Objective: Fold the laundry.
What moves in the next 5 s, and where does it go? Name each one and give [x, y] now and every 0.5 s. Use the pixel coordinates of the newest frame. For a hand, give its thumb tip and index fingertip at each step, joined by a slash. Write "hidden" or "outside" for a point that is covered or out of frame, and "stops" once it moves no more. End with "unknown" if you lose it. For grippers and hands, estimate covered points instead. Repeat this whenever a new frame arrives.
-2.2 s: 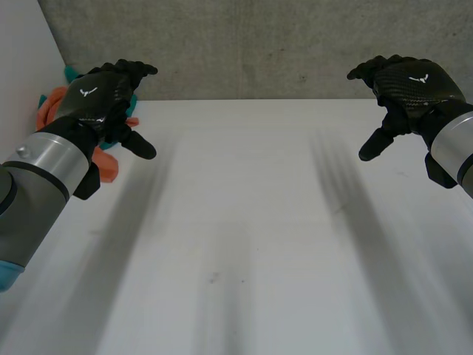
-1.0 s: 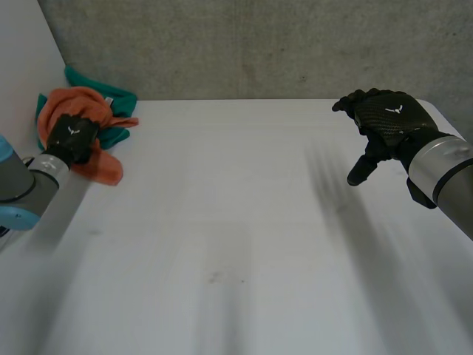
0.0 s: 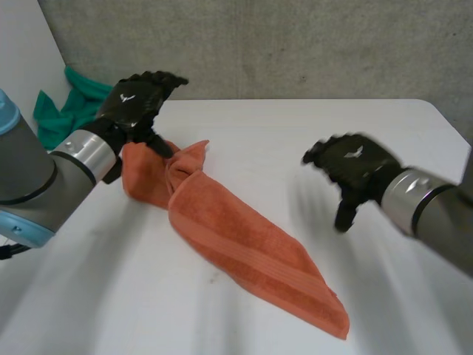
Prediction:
orange towel: [228, 233] [228, 233] [228, 222] [263, 218] [299, 214] [299, 214] [285, 174] [264, 138] [248, 107] [248, 190] [248, 199]
left robot hand: [170, 155]/[187, 81] [129, 185]/[149, 132] [135, 182]/[153, 152] [180, 186]/[208, 146] [224, 189]/[263, 141] [234, 200]/[262, 170] [203, 135]/[228, 92] [163, 116]/[182, 80] [153, 105]/[163, 76] [177, 223]/[193, 171] [158, 202]/[168, 133]
right robot hand: [341, 229]/[303, 160] [265, 271]/[231, 207] [265, 237]/[248, 203] [319, 227]/[295, 179] [374, 217]/[343, 155] [347, 212]/[323, 178] [367, 136]/[352, 96] [369, 93]/[355, 67] [342, 54]/[333, 38] [319, 109]/[307, 80] [312, 76]/[300, 48]

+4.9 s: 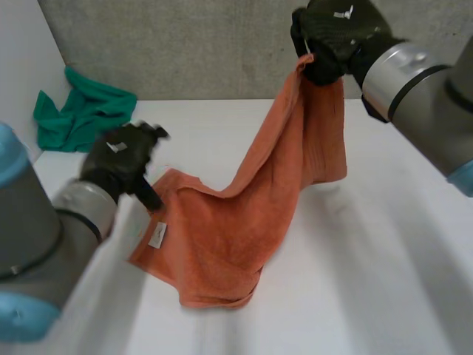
orange towel: [248, 200] [250, 194] [253, 189] [252, 175] [238, 128] [239, 126] [248, 200] stops
left robot hand: [158, 207]/[168, 135] [159, 183]/[169, 127] [160, 160]/[170, 120] [155, 123]/[164, 98] [131, 73]/[139, 44] [143, 160]/[156, 113] [160, 237]/[181, 168] [139, 247]/[159, 192] [119, 257]/[137, 215] [116, 251]/[127, 221] [112, 234]/[123, 205]
right robot hand: [310, 77]/[299, 50] [317, 72]/[305, 40] [324, 67]/[311, 30] [331, 61]/[320, 23] [341, 61]/[334, 33] [349, 110]/[339, 83] [390, 202]/[379, 176] [401, 197]/[391, 171] [413, 191]/[403, 165] [415, 192]/[404, 166] [419, 190]/[408, 164]

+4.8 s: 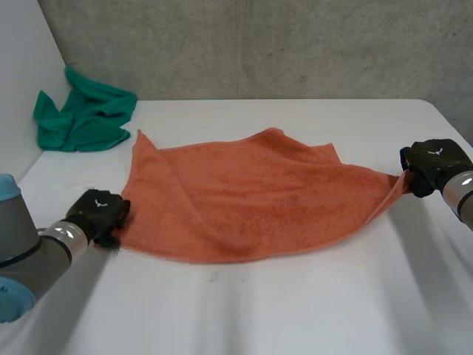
orange towel: [248, 200] [250, 200] [248, 201] [249, 201] [262, 209] [272, 212] [263, 101] [254, 109] [259, 189] [269, 206] [270, 197]
left robot hand: [116, 246]/[125, 220] [106, 217]/[119, 184] [117, 254]/[134, 217] [116, 248]/[132, 220] [94, 241]/[112, 210] [92, 210]/[110, 177] [88, 86]/[97, 64] [106, 129]/[114, 107] [125, 213]/[140, 186] [130, 197]/[145, 170] [144, 165]/[157, 126]
right robot hand: [415, 193]/[404, 167] [424, 186]/[412, 160] [416, 199]/[405, 175] [416, 200]/[404, 175] [444, 191]/[430, 168] [454, 178]/[434, 152] outside [392, 181]/[378, 160] [421, 197]/[402, 172] [435, 195]/[415, 166] [417, 170]/[404, 130]

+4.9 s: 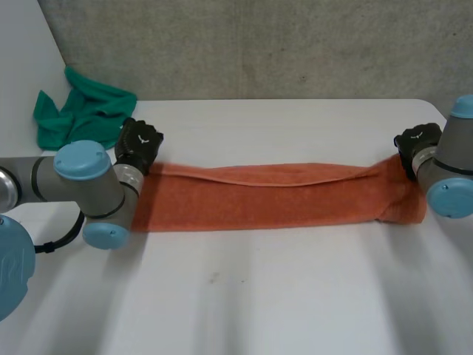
orange towel: [271, 197] [268, 196] [268, 196] [273, 195] [304, 200] [283, 205] [279, 208] [271, 209] [262, 212] [262, 217] [261, 216]
left robot hand: [148, 172]/[161, 139] [127, 141]/[139, 76] [149, 197]/[159, 127] [149, 203]/[160, 135] [148, 205]/[159, 136] [156, 198]/[170, 128] [185, 196]/[203, 125] [192, 188]/[210, 114] [209, 205]/[225, 136] [236, 244]/[249, 185] [222, 212]/[247, 143]
right robot hand: [411, 177]/[396, 142] [441, 142]/[434, 80] [411, 217]/[404, 180] [449, 203]/[442, 183] [358, 165]/[329, 131] [294, 190]/[262, 138] [330, 225]/[310, 183] [307, 229]/[281, 196] [275, 228]/[249, 185] [290, 237]/[273, 186] [302, 221]/[285, 164]

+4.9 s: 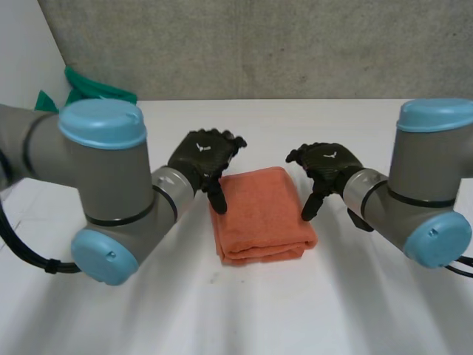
orange towel: [262, 217] [258, 215] [253, 214] [298, 188] [436, 146] [448, 153] stops
left robot hand: [222, 212]/[245, 143] [224, 212]/[253, 140] [225, 212]/[260, 137] [225, 215]/[258, 140] [225, 220]/[256, 147] [215, 207]/[243, 134] [163, 154]/[181, 80] [72, 145]/[86, 92] [71, 149]/[88, 100] [71, 154]/[89, 109] [78, 150]/[100, 106]
right robot hand: [305, 218]/[287, 160] [290, 231]/[280, 183] [275, 244]/[273, 206] [335, 182]/[329, 155] [467, 148]/[470, 126] outside outside [322, 206]/[293, 146] [344, 227]/[315, 168] [367, 249]/[338, 189] [377, 250]/[348, 190]

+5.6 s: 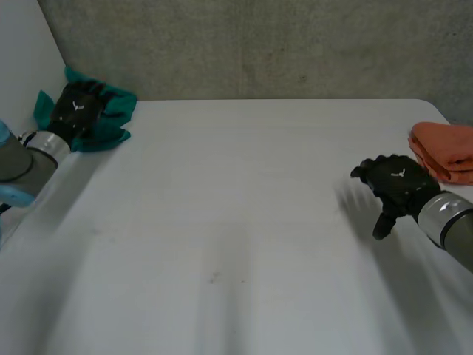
green towel: [85, 116] [89, 128] [94, 144] [101, 148] [107, 146] [146, 167] [208, 205] [270, 243] [270, 243] [245, 159] [207, 33]
left robot hand: [92, 138]/[120, 94] [109, 137]/[119, 76] [113, 138]/[110, 63] [100, 143]/[104, 92] [97, 146]/[108, 113] [113, 161]/[126, 124] [130, 187]/[150, 145] [148, 214]/[174, 166] [150, 218]/[173, 185] [133, 146]/[146, 118] [106, 37]/[109, 11]
right robot hand: [378, 237]/[352, 175] [375, 196]/[355, 127] [368, 163]/[354, 88] [361, 158]/[350, 83] [359, 164]/[347, 92] [347, 186]/[331, 117] [327, 220]/[302, 155] [307, 254]/[273, 193] [266, 244]/[242, 198] [290, 147]/[276, 121] [346, 18]/[338, 2]
human hand on the right: outside outside [338, 146]/[311, 153] [407, 93]/[391, 108] outside outside outside outside outside outside outside

